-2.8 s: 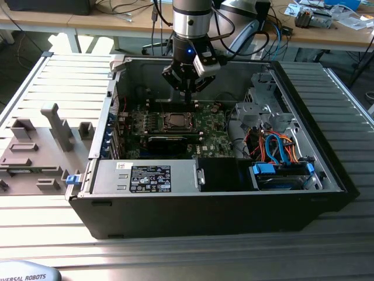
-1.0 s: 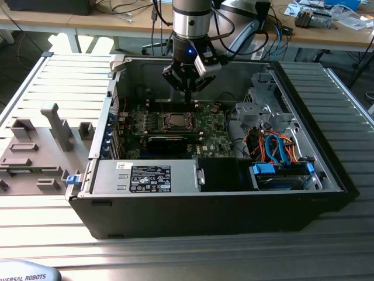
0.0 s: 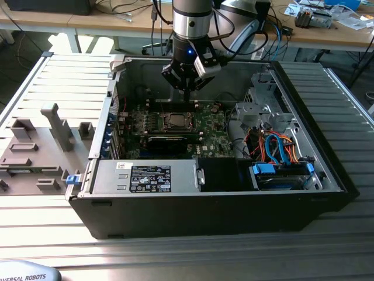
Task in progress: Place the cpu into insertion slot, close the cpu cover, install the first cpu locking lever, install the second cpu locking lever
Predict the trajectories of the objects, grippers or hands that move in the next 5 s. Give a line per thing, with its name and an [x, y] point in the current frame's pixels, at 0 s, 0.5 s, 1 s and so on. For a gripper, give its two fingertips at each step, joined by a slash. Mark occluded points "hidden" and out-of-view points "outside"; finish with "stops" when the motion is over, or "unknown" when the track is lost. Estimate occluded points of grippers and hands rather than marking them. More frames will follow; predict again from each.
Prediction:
gripper: [187, 102]/[186, 102] [187, 102]/[186, 102] [186, 102]/[186, 102] [185, 102]/[185, 102] [184, 102]/[184, 102] [183, 102]/[183, 102] [182, 102]/[182, 102] [181, 102]/[181, 102] stops

